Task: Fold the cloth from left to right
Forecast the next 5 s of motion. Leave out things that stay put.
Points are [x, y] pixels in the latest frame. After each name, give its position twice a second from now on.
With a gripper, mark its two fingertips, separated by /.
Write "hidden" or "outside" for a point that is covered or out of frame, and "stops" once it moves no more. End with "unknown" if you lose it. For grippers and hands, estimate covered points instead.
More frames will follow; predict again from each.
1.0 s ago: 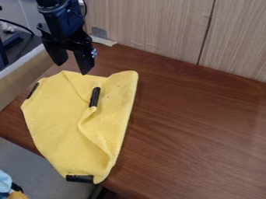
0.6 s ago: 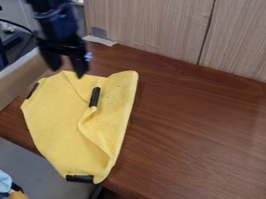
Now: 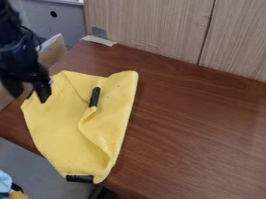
yellow cloth: [81, 119] [81, 119] [80, 119] [79, 119] [79, 119] [86, 117] [98, 115] [107, 112] stops
robot gripper: [17, 97]/[43, 102] [7, 115]/[31, 118] [13, 119]/[26, 121] [18, 122]/[23, 122] [22, 118]/[26, 118] [49, 92]/[52, 92] [94, 83]/[98, 83] [133, 91]/[137, 92] [134, 108]/[138, 110] [133, 112]/[139, 117] [129, 103]/[145, 118]

